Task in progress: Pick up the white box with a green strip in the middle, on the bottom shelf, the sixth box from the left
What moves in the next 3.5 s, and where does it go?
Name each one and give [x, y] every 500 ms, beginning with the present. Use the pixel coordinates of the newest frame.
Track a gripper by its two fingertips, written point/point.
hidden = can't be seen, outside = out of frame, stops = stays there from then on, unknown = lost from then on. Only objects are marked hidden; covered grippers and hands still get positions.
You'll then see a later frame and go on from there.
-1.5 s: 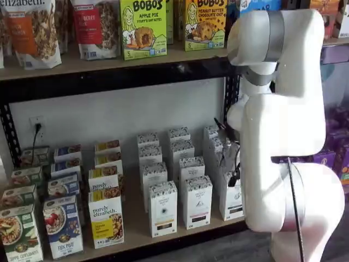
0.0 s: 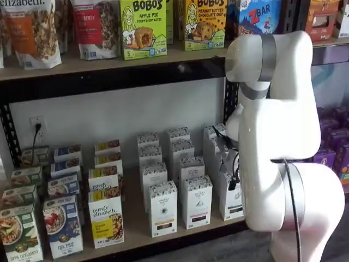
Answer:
robot gripper: [231, 190]/[256, 185] [232, 191]/[255, 186] [233, 191]/[253, 187] [234, 191]/[251, 187] [234, 190]/[249, 187] [233, 190]/[248, 187] [234, 192]/[250, 190] [234, 194]/[250, 191]

